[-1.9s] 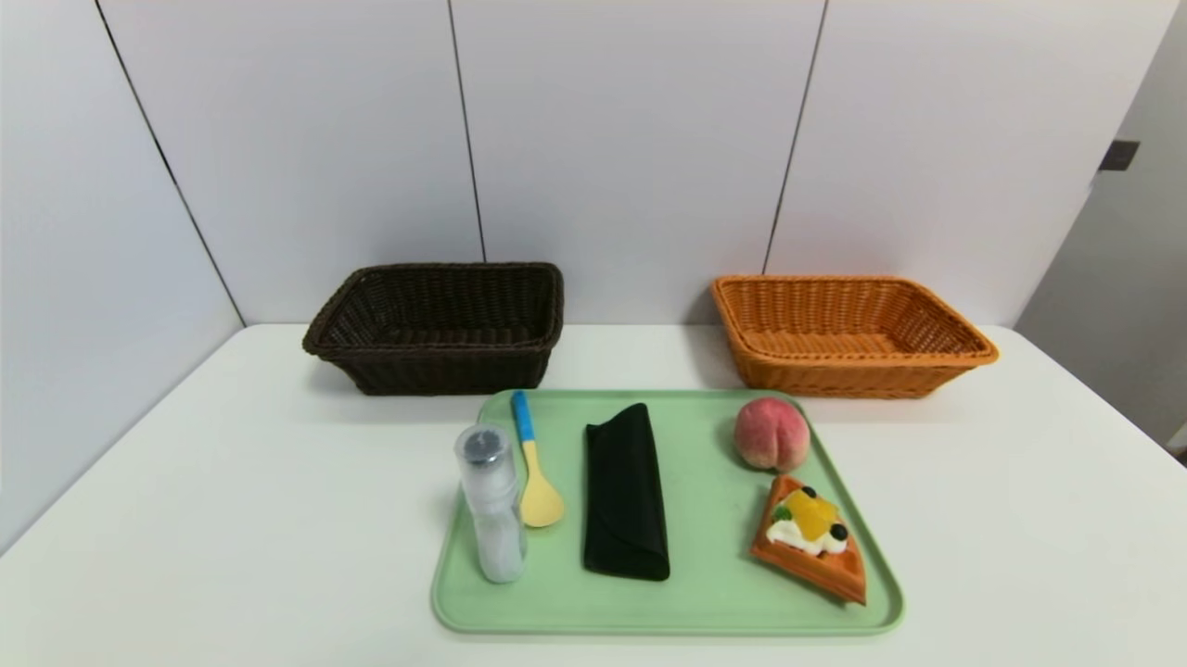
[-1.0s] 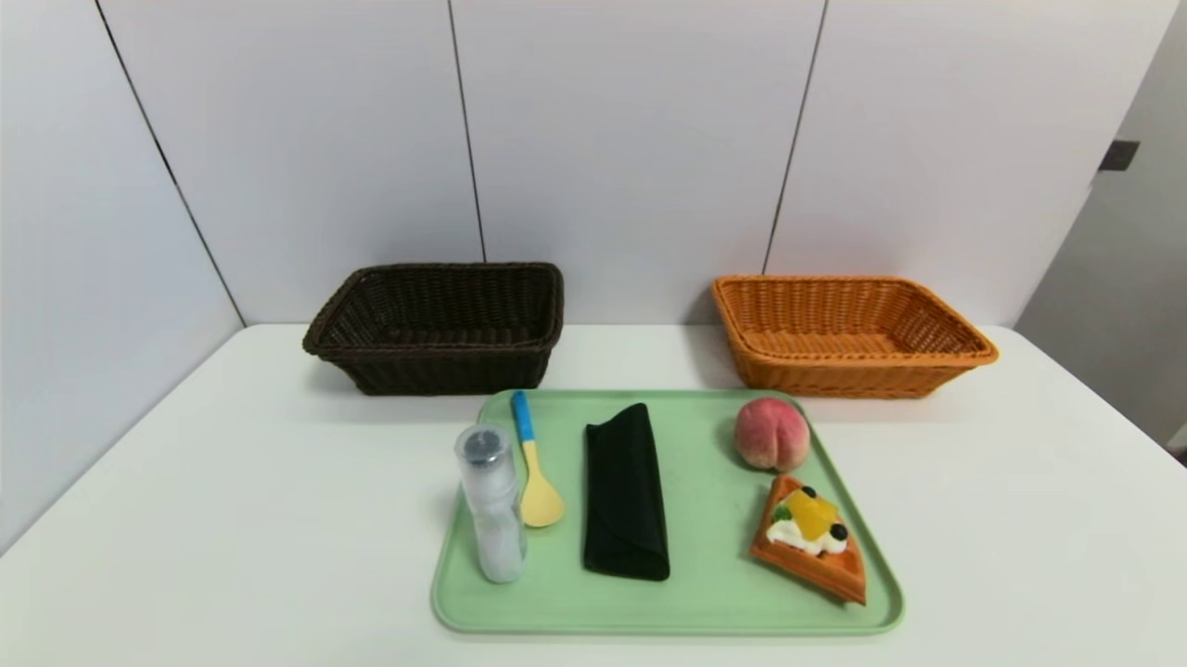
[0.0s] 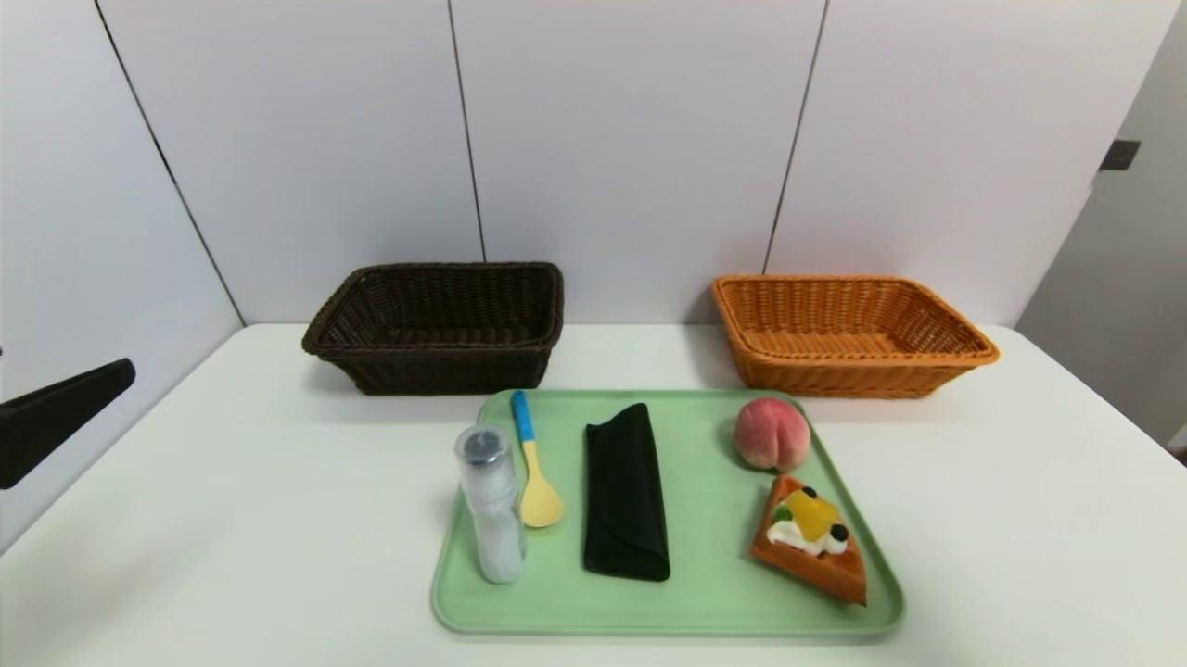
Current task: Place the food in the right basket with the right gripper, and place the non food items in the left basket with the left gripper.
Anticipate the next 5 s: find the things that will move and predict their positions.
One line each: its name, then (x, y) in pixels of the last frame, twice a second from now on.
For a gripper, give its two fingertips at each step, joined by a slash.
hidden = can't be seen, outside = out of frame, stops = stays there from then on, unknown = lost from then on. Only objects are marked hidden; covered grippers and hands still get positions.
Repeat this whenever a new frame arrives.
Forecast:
toy waffle slice with fruit: (810, 543) (810, 543) (810, 543) (810, 543) (810, 543) (810, 543) (811, 544) (811, 545) (812, 546) (828, 474) (853, 353)
robot's left gripper: outside/(117, 368) (107, 332)/(224, 337) (163, 336)/(269, 341) (179, 337)/(283, 344) (184, 339)/(287, 347) (189, 342)/(291, 350) (191, 339)/(292, 348) (195, 339)/(295, 348) (195, 338)/(295, 348) (197, 340)/(296, 349) (203, 330)/(302, 338)
robot's right gripper: outside (927, 291)/(1004, 254) (877, 378)/(942, 334) (914, 500)/(965, 429) (844, 539)/(891, 467) (802, 566)/(849, 491) (796, 591)/(842, 515) (779, 590)/(825, 516) (790, 575)/(816, 532) (788, 558)/(811, 519) (801, 401)/(831, 369)

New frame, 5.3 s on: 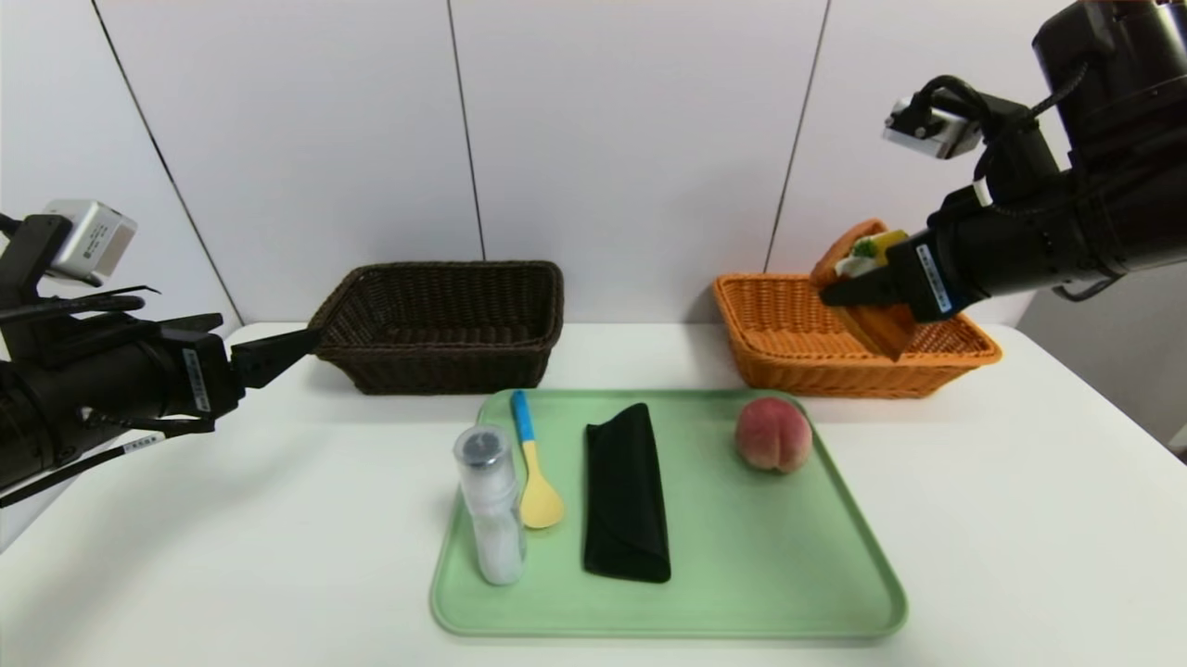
toy waffle slice with fruit: (866, 289) (889, 247) (898, 269) (893, 300) (889, 316) stops
robot's right gripper: (839, 297)/(875, 277) (871, 248)/(909, 238) (887, 270)/(924, 263) (872, 304)/(907, 298) (872, 315)/(906, 309) (866, 319)/(918, 309) (861, 315)/(925, 302) (867, 270)/(942, 251) (801, 285)/(881, 249) (828, 430)/(901, 365) (811, 471)/(880, 407)

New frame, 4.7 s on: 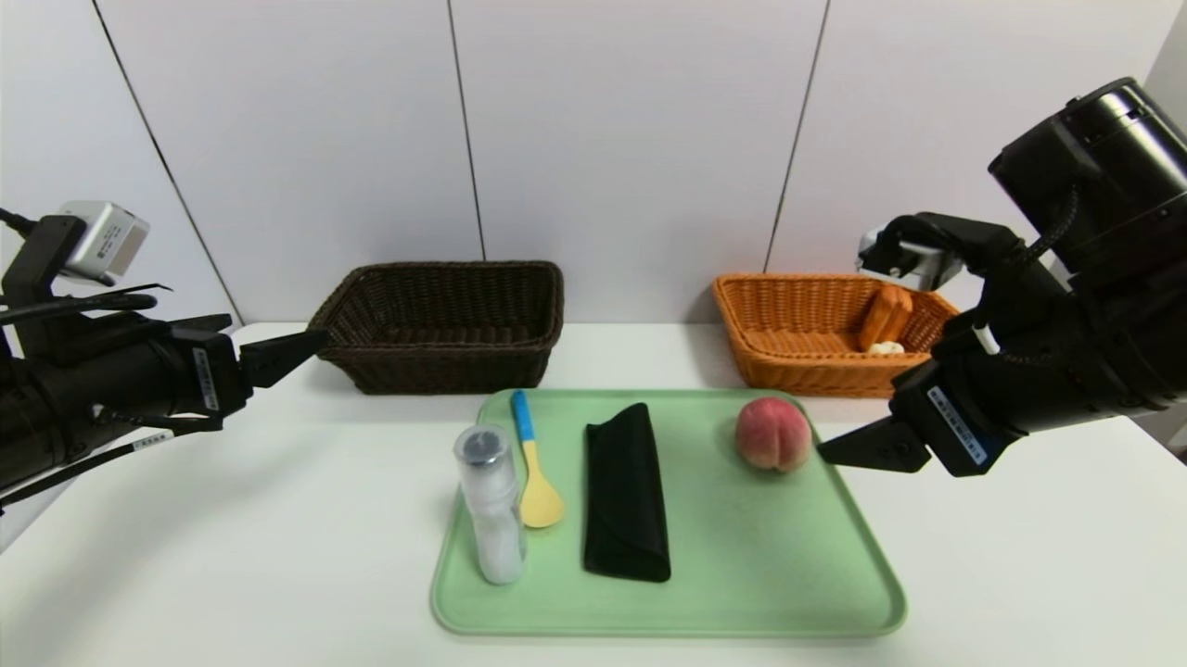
pink peach: (773, 435) (773, 435) (773, 435) (773, 435) (773, 435) (773, 435) (773, 435) (772, 433) (771, 421) (769, 362) (797, 271)
robot's right gripper: (834, 455)/(905, 388) (787, 466)/(857, 409) (766, 467)/(834, 417) (756, 454)/(823, 411) (745, 456)/(810, 415) (743, 463)/(807, 422) (742, 463)/(806, 422) (742, 442)/(786, 416) (744, 441)/(786, 415) (728, 393)/(773, 363) (774, 265)/(825, 246)

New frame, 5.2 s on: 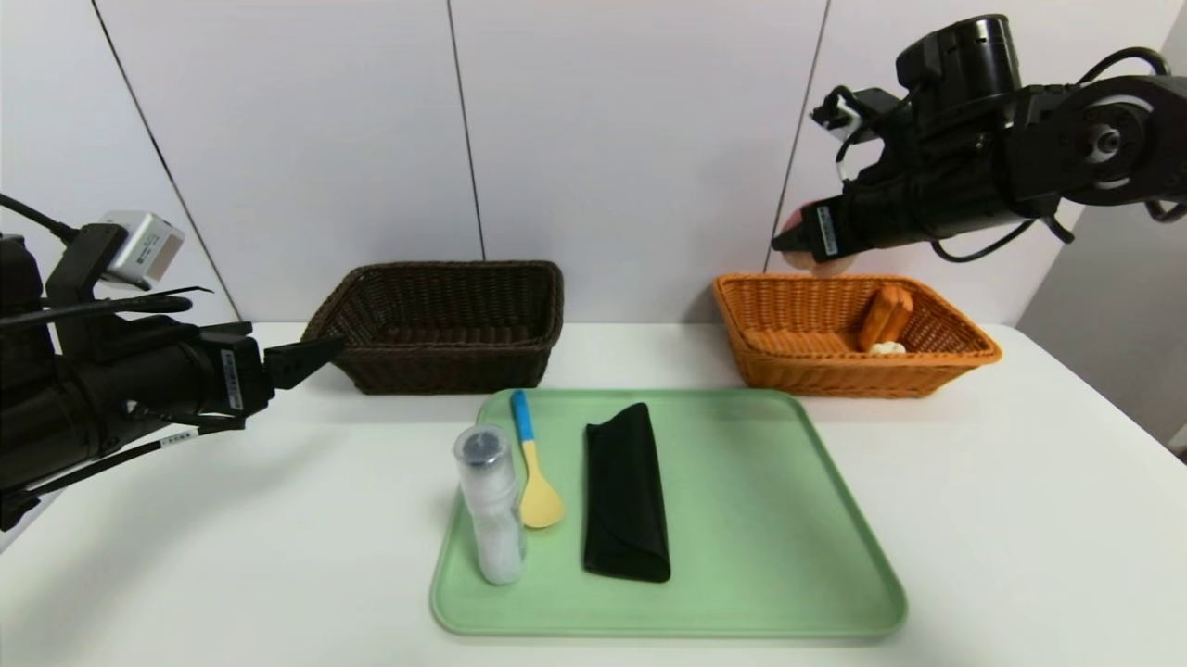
pink peach: (818, 239) (816, 289) (804, 310) (792, 328) stops
robot's left gripper: (246, 334)/(336, 342) (247, 334)/(337, 342) (242, 332)/(333, 341) (241, 331)/(332, 340) (241, 332)/(332, 341) (236, 329)/(328, 337) (233, 328)/(326, 336) (245, 337)/(336, 344) (303, 423)/(373, 447) (341, 500)/(397, 566) (339, 503)/(425, 550)
robot's right gripper: (786, 246)/(837, 230) (792, 291)/(838, 278) (777, 321)/(818, 307) (770, 335)/(810, 321) (764, 336)/(817, 318) (779, 307)/(844, 286) (867, 262)/(962, 240) (1027, 414)/(1149, 385) (1070, 433)/outside (1068, 450)/outside (1066, 453)/outside

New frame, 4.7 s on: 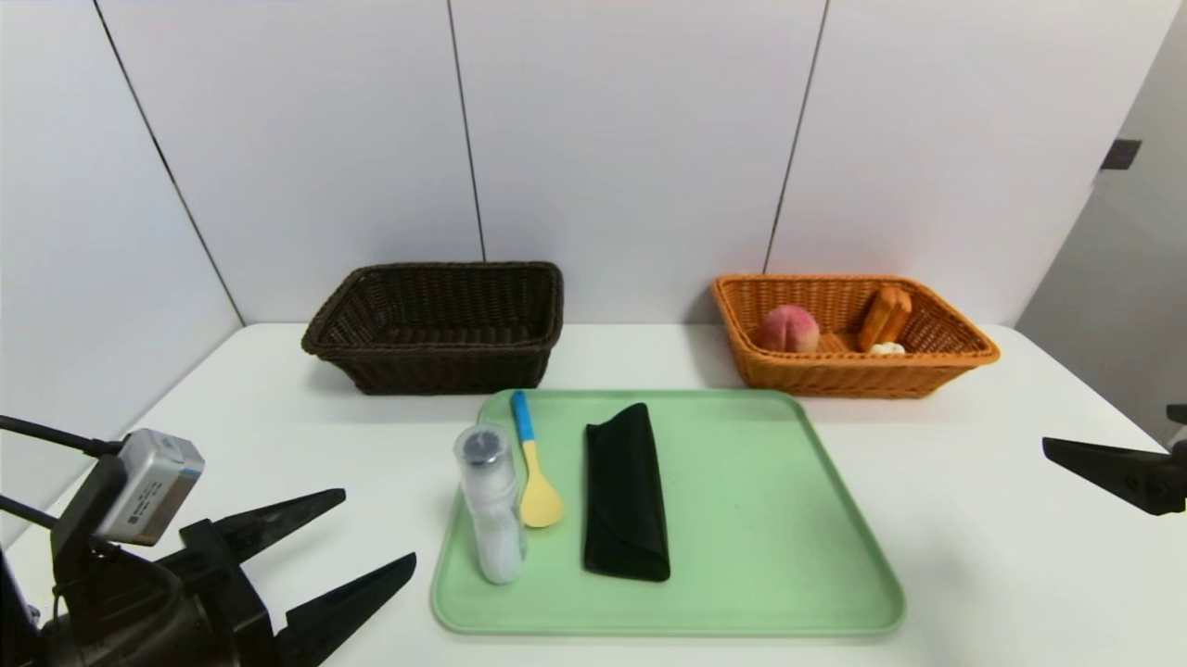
white bottle with clear cap: (492, 504) (492, 504) (492, 504) (492, 504) (492, 504) (492, 504) (490, 503) (484, 495) (472, 479) (431, 366) (403, 273)
robot's left gripper: (338, 505)/(406, 564) (344, 489)/(436, 530) (401, 508)/(491, 569) (452, 493)/(541, 553) (479, 489)/(567, 541) (472, 474)/(558, 514) (467, 469)/(553, 507) (486, 474)/(525, 490) (485, 466)/(516, 480) (452, 364)/(484, 372) (385, 217)/(415, 219)
robot's right gripper: (1068, 453)/outside (1064, 455)/(1185, 422) (1056, 462)/(1177, 428) (1054, 463)/(1174, 429) (1048, 463)/(1167, 429) (1045, 466)/(1163, 431) (1043, 473)/(1160, 436) (1044, 473)/(1161, 436) (1043, 475)/(1160, 438) (1041, 475)/(1157, 435) (1035, 480)/(1148, 439)

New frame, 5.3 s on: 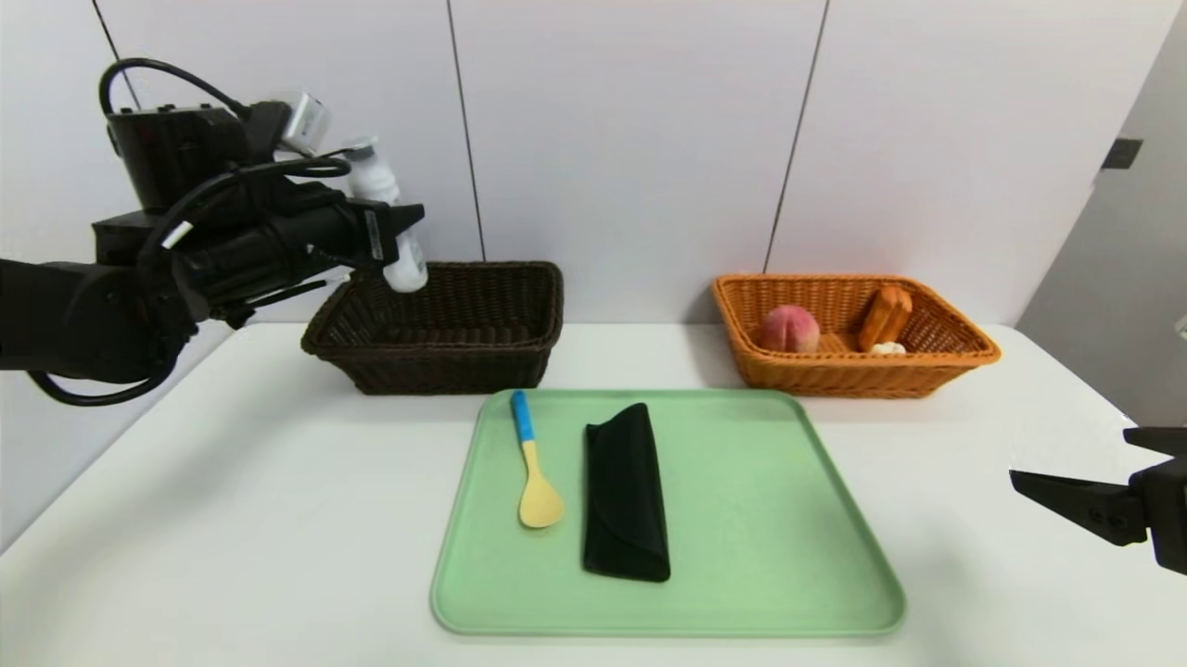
white bottle with clear cap: (386, 215) (390, 245) (386, 280) (385, 289) (384, 298) (382, 301) (382, 302) (382, 302) hidden hidden hidden
robot's left gripper: (390, 206)/(417, 208) (395, 235)/(419, 239) (391, 270)/(413, 274) (390, 285)/(412, 288) (382, 280)/(419, 285) (361, 255)/(416, 263) (293, 192)/(369, 198) (311, 282)/(398, 284) (347, 392)/(436, 413) (407, 403)/(494, 417) (443, 416)/(533, 423)
robot's right gripper: (1033, 486)/(1145, 444) (1030, 491)/(1140, 448) (1025, 500)/(1135, 458) (1022, 505)/(1130, 462) (1021, 506)/(1128, 463) (1021, 506)/(1129, 463) (1022, 514)/(1129, 469) (1022, 528)/(1128, 482) (1022, 543)/(1126, 493) (1021, 550)/(1125, 500) (1020, 563)/(1122, 512)

